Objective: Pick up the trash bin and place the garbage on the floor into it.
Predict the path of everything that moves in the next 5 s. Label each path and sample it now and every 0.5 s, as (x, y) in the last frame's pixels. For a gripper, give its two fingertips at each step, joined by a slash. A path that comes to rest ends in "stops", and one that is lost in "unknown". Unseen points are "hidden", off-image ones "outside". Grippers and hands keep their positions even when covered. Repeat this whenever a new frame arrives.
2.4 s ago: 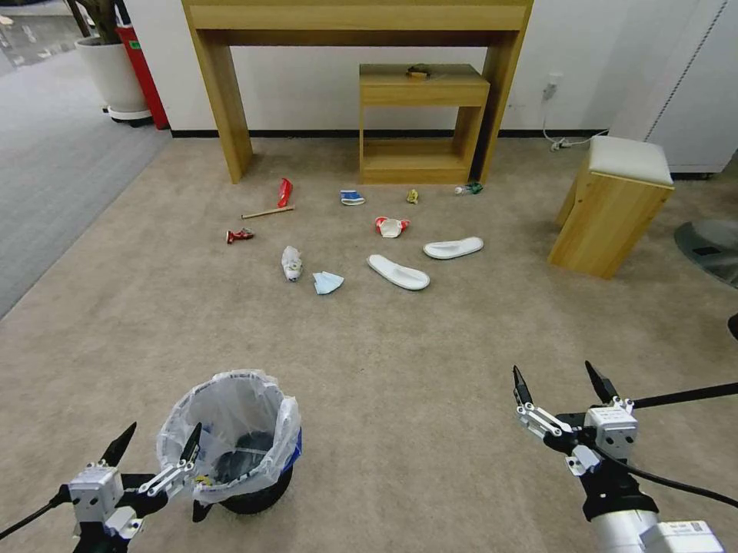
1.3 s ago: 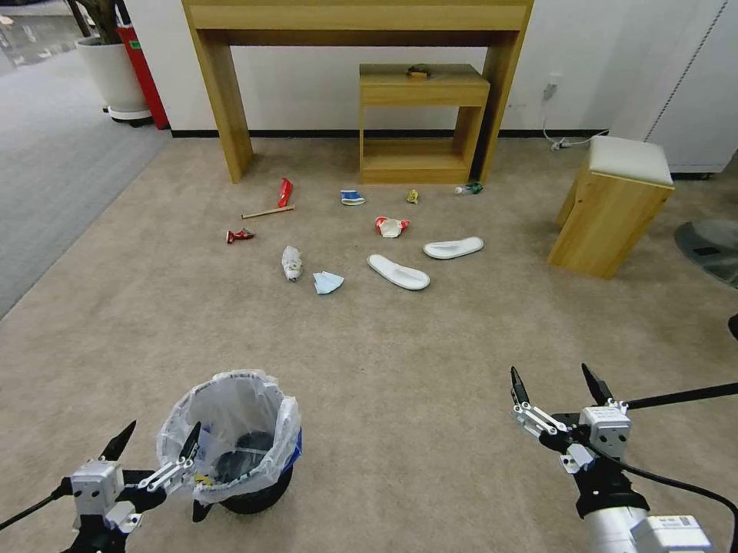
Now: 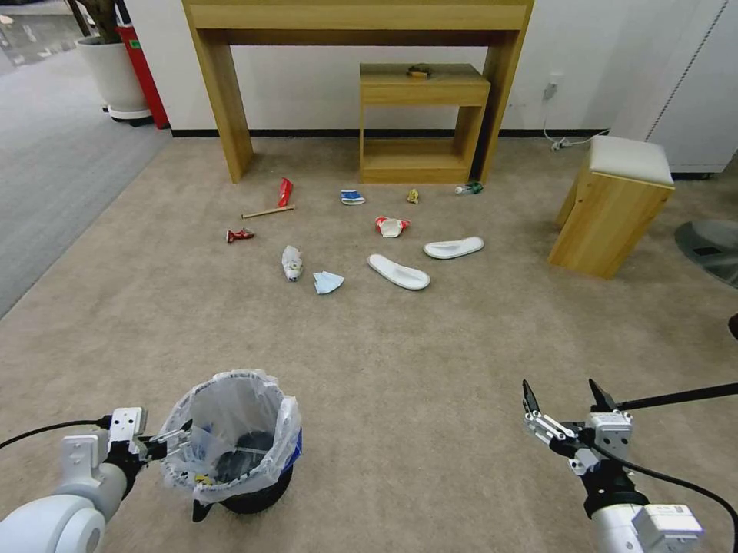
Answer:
trash bin with plastic liner: (233, 441) (233, 441) (233, 441) (238, 441) (241, 438) (246, 424) (256, 449) (272, 444) (288, 439) stops
light blue face mask: (327, 282) (327, 282) (327, 282) (327, 282) (327, 282) (327, 282) (327, 282) (339, 294) (374, 319) (397, 349) (424, 383)
crumpled white plastic bag: (292, 264) (292, 264) (292, 264) (292, 264) (292, 264) (292, 264) (292, 264) (302, 273) (332, 296) (351, 324) (375, 355)
white slipper: (399, 273) (399, 273) (399, 273) (399, 273) (399, 273) (399, 273) (399, 273) (413, 283) (452, 308) (480, 335) (514, 368)
white slipper: (453, 248) (453, 248) (453, 248) (453, 248) (453, 248) (453, 248) (453, 248) (467, 257) (506, 276) (535, 301) (570, 326)
robot's left gripper: (136, 427)/(192, 424) (154, 434)/(207, 431) (160, 435)/(206, 433) (179, 434)/(197, 433) (190, 428)/(190, 428) (188, 416)/(189, 416) (197, 441)/(198, 441) (212, 434)/(213, 434) (229, 428)/(229, 427) stops
robot's right gripper: (591, 384)/(525, 384) (588, 401)/(526, 392) (596, 403)/(534, 391) (604, 396)/(541, 382) (613, 385)/(547, 371) (638, 362)/(566, 348) (652, 351)/(576, 340) (652, 353)/(576, 341) (653, 359)/(578, 346) (647, 361)/(574, 348) (645, 364)/(572, 351)

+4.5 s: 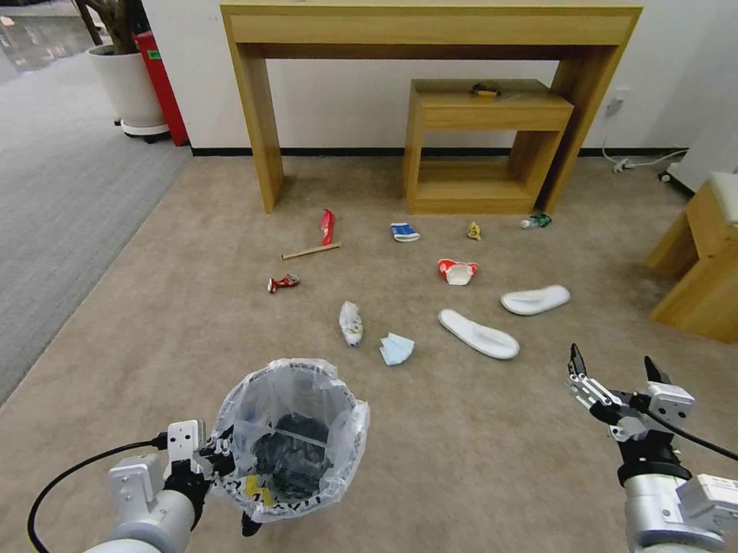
trash bin with plastic liner: (291, 440) (289, 441) (285, 445) (254, 451) (204, 448) (191, 452) (195, 448) (201, 449) (207, 447) (217, 444) (229, 440)
light blue face mask: (397, 349) (424, 383) (453, 424) (472, 450) (473, 452) (473, 452) (473, 452) (475, 449) (464, 382) (408, 326) (277, 328)
crumpled white plastic bag: (351, 324) (375, 355) (398, 391) (413, 414) stops
white slipper: (480, 335) (514, 368) (550, 405) (572, 427) stops
white slipper: (535, 301) (570, 326) (605, 357) (630, 375) stops
robot's left gripper: (231, 429)/(232, 429) (233, 432)/(233, 432) (228, 435)/(229, 434) (194, 447)/(195, 447) (135, 452)/(135, 452) (134, 455)/(134, 455) (137, 450)/(138, 450) (145, 450)/(145, 450) (149, 448)/(150, 448) (164, 445)/(164, 445) (178, 438)/(178, 438)
robot's right gripper: (647, 361)/(574, 348) (645, 364)/(572, 351) (644, 367)/(571, 354) (635, 377)/(569, 364) (549, 421)/(502, 415) (497, 455)/(457, 449) (483, 457)/(460, 454) (480, 455)/(479, 455) (480, 403)/(479, 403) (431, 310)/(431, 310) (275, 327)/(275, 328)

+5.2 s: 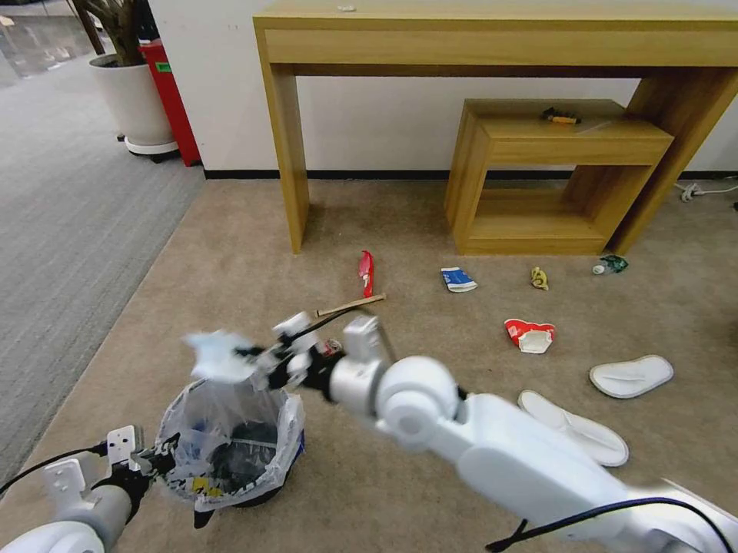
light blue face mask: (221, 356) (212, 412) (236, 447) (234, 449) (235, 450) (241, 448) stops
crumpled white plastic bag: (414, 416) (414, 416) (414, 416) (414, 416) (414, 416) (409, 408) (385, 370) (362, 332) (326, 317) (245, 390) (227, 435)
robot's right gripper: (228, 358)/(228, 358) (232, 402)/(224, 407) (263, 357)/(230, 374) (399, 356)/(362, 365) (437, 399)/(401, 405) (424, 404)/(404, 408) (419, 404)/(417, 405) (410, 351)/(410, 351) (303, 298)/(302, 299) (205, 392)/(205, 392) (219, 404)/(203, 417)

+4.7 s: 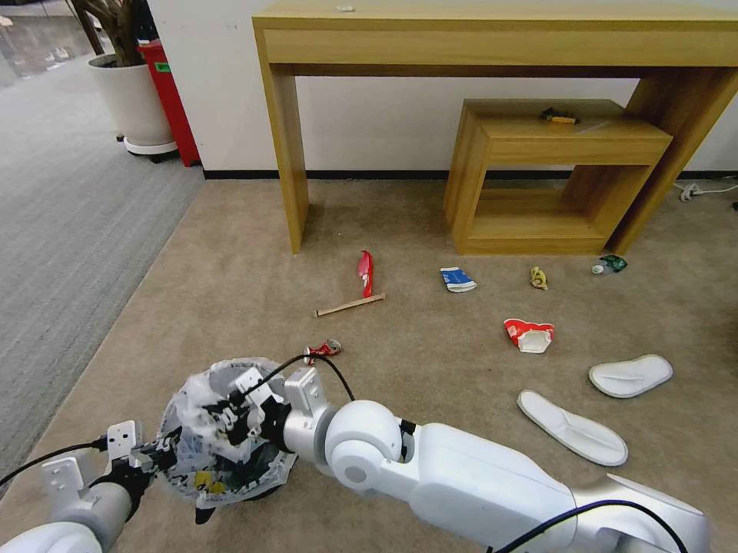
trash bin with plastic liner: (231, 433) (231, 432) (229, 436) (225, 444) (214, 461) (203, 463) (200, 467) (204, 471) (197, 475) (200, 472) (205, 471)
light blue face mask: (241, 444) (242, 444) (240, 448) (236, 456) (225, 473) (217, 475) (215, 478) (219, 483) (211, 486) (214, 484) (218, 482)
crumpled white plastic bag: (212, 419) (237, 446) (244, 460) (240, 467) (229, 485) (220, 487) (217, 491) (221, 495) (213, 499) (217, 496) (221, 495)
white slipper: (574, 430) (574, 430) (574, 430) (574, 430) (564, 423) (539, 413) (500, 409) (457, 409) stops
white slipper: (631, 377) (631, 377) (631, 377) (631, 377) (621, 371) (598, 364) (564, 360) (524, 359) stops
robot's left gripper: (180, 430)/(181, 430) (183, 429)/(183, 429) (175, 433)/(175, 433) (170, 443)/(171, 443) (160, 464)/(160, 464) (142, 467)/(142, 467) (144, 470)/(144, 470) (148, 475)/(148, 475) (138, 480)/(138, 480) (142, 476)/(143, 476) (150, 473)/(150, 473)
robot's right gripper: (208, 409)/(208, 409) (227, 398)/(198, 419) (284, 329)/(237, 353) (411, 334)/(371, 350) (467, 347)/(427, 360) (486, 355)/(444, 367) (490, 359)/(449, 370) (495, 367)/(455, 377) (475, 390)/(441, 403) (463, 402)/(439, 409) (458, 411)/(452, 413)

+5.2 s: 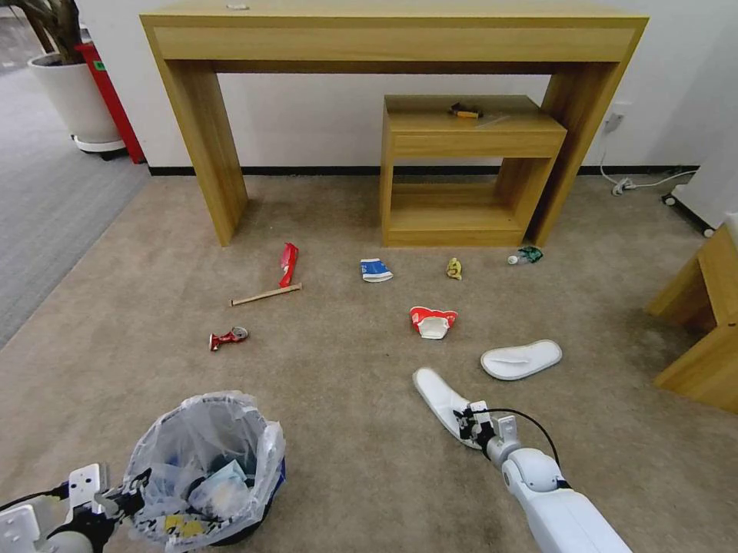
trash bin with plastic liner: (206, 470) (210, 469) (220, 462) (229, 455) (232, 448) (229, 444) (228, 444) (222, 448) (218, 452) (215, 456) (216, 462)
light blue face mask: (219, 482) (221, 479) (230, 472) (238, 464) (242, 458) (240, 456) hidden hidden hidden hidden hidden
crumpled white plastic bag: (223, 494) (225, 492) (233, 484) (242, 476) (246, 470) (244, 468) hidden hidden hidden hidden hidden
white slipper: (452, 409) (466, 389) (360, 362) (254, 335) (176, 351) (167, 409) (200, 434) (218, 454) (213, 459) (209, 464) (211, 469)
white slipper: (521, 359) (521, 359) (521, 359) (521, 359) (521, 359) (521, 359) (521, 359) (520, 359) (518, 359) (508, 359) (469, 359)
robot's left gripper: (149, 473)/(150, 473) (153, 470)/(153, 470) (162, 466)/(162, 466) (178, 450)/(178, 450) (182, 443)/(183, 443) (180, 442)/(180, 442) (175, 442)/(175, 442) (164, 451)/(165, 451) (150, 456)/(150, 456) (158, 457)/(158, 457) (160, 461)/(160, 461)
robot's right gripper: (457, 412)/(457, 412) (469, 390)/(469, 390) (443, 326)/(443, 326) (289, 314)/(289, 314) (178, 377)/(178, 377) (192, 423)/(191, 423) (221, 419)/(205, 436) (293, 348)/(254, 377) (408, 336)/(369, 354) (450, 346)/(410, 361) (447, 348)/(408, 363)

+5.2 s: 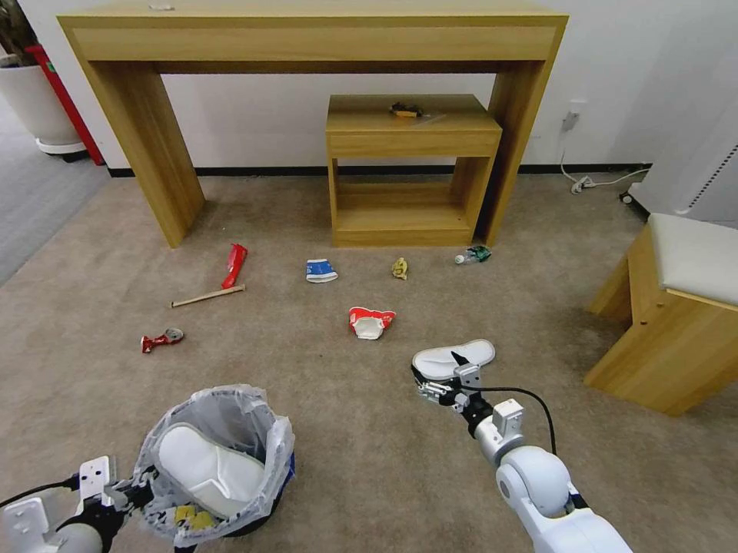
trash bin with plastic liner: (217, 464) (204, 486) (199, 486) (190, 490) (176, 480) (184, 481) (191, 482) (196, 479) (198, 477) (206, 472) (213, 469)
white slipper: (212, 471) (199, 494) (196, 494) (186, 498) (173, 490) (180, 489) (188, 488) (192, 486) (195, 484) (202, 478) (209, 475)
white slipper: (453, 359) (458, 361) (459, 373) (466, 403) (466, 403) (466, 403) (466, 403) (462, 402) (457, 402) (467, 374) (472, 341)
robot's left gripper: (160, 463)/(160, 463) (146, 490)/(146, 490) (143, 490)/(144, 490) (133, 496)/(133, 496) (117, 486)/(117, 485) (124, 485)/(125, 485) (134, 482)/(134, 482) (139, 477)/(139, 477) (141, 476)/(141, 476) (148, 469)/(148, 469) (163, 466)/(163, 466)
robot's right gripper: (450, 352)/(410, 366) (477, 360)/(435, 370) (482, 362)/(440, 372) (485, 367)/(443, 376) (487, 399)/(451, 400) (492, 407)/(457, 403) (478, 403)/(454, 402) (470, 405)/(457, 404) (465, 405)/(465, 405) (477, 375)/(477, 375) (463, 320)/(463, 320)

